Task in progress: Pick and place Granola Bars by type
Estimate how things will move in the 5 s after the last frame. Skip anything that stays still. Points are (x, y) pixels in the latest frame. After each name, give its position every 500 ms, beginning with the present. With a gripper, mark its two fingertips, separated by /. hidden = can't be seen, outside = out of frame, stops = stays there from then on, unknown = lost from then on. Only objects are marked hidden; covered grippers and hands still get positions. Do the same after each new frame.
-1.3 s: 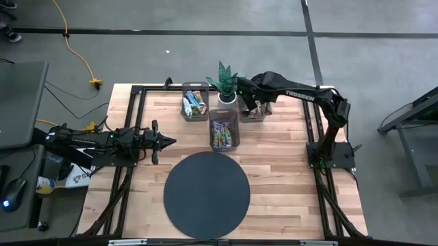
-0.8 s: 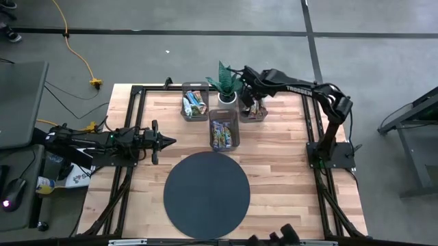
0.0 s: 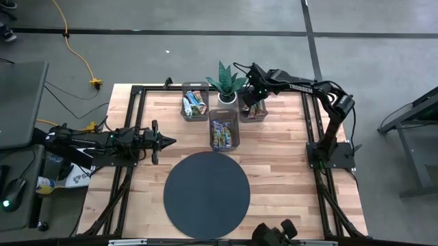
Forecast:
right gripper: (248, 103)/(246, 107) (247, 100)/(249, 104) (259, 87)/(260, 91) (267, 96)/(267, 99) (275, 105)/(275, 107) (281, 113)/(281, 114) (280, 118)/(280, 119) (280, 123)/(280, 124) (275, 127)/(275, 129) (272, 134)/(272, 135) (271, 136)/(271, 137)

